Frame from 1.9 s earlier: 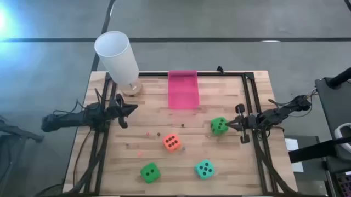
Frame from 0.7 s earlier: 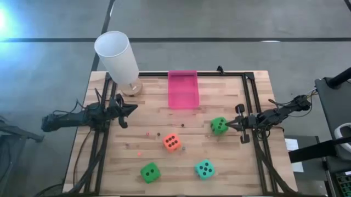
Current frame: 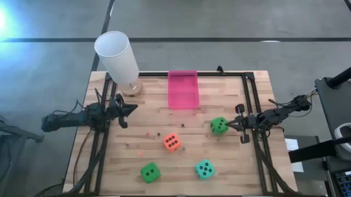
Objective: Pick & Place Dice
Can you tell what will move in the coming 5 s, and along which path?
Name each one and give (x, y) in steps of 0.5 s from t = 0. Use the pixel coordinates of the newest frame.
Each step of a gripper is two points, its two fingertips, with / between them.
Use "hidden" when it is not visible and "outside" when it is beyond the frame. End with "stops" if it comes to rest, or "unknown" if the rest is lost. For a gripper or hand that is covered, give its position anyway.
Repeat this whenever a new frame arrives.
robot's right gripper: (225, 125)/(225, 125) (225, 125)/(225, 125) (225, 125)/(225, 125) (225, 125)/(225, 125) (228, 127)/(228, 127) (239, 119)/(239, 119) (243, 113)/(243, 113) (232, 99)/(232, 99) (227, 105)/(227, 105) (224, 118)/(224, 118) (218, 123)/(218, 123)

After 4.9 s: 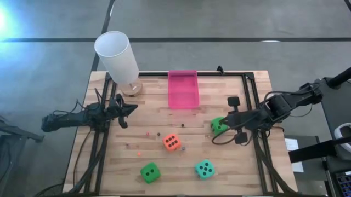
robot's right gripper: (219, 122)/(219, 122) (215, 119)/(215, 117) (217, 122)/(217, 113) (217, 126)/(217, 112) (217, 131)/(216, 116) (219, 132)/(217, 117) stops

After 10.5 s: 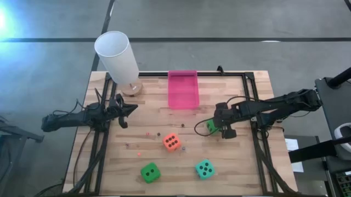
green foam die: (214, 125) (214, 125) (214, 124) (214, 124) (214, 124) (213, 124) (214, 125) (214, 126) (213, 124) (206, 112) (198, 100)
robot's right gripper: (219, 131)/(216, 117) (219, 129)/(216, 116) (218, 130)/(215, 117) (218, 131)/(215, 118) (218, 131)/(214, 118) (218, 132)/(214, 118) (218, 131)/(215, 120) (219, 131)/(215, 120) (217, 128)/(214, 116) (209, 117)/(207, 104) (199, 104)/(197, 91)

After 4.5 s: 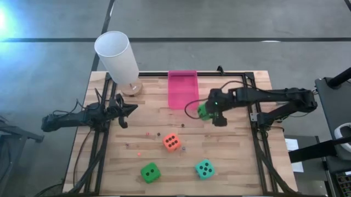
green foam die: (206, 112) (198, 100) (190, 89) (189, 82) (190, 77) stops
robot's right gripper: (209, 117)/(207, 104) (199, 104)/(197, 91) (191, 94)/(190, 82) (191, 84)/(191, 73) (191, 80)/(192, 69) (190, 83)/(190, 72) stops

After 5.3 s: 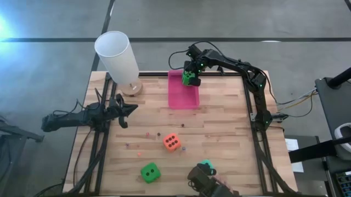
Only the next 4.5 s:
robot's left gripper: (138, 106)/(138, 106) (138, 106)/(138, 106) (138, 106)/(138, 106) (138, 106)/(138, 106) (138, 106)/(138, 106) (138, 106)/(138, 106) (138, 106)/(138, 106) (138, 101)/(138, 101) (150, 97)/(150, 97) (162, 95)/(162, 96)

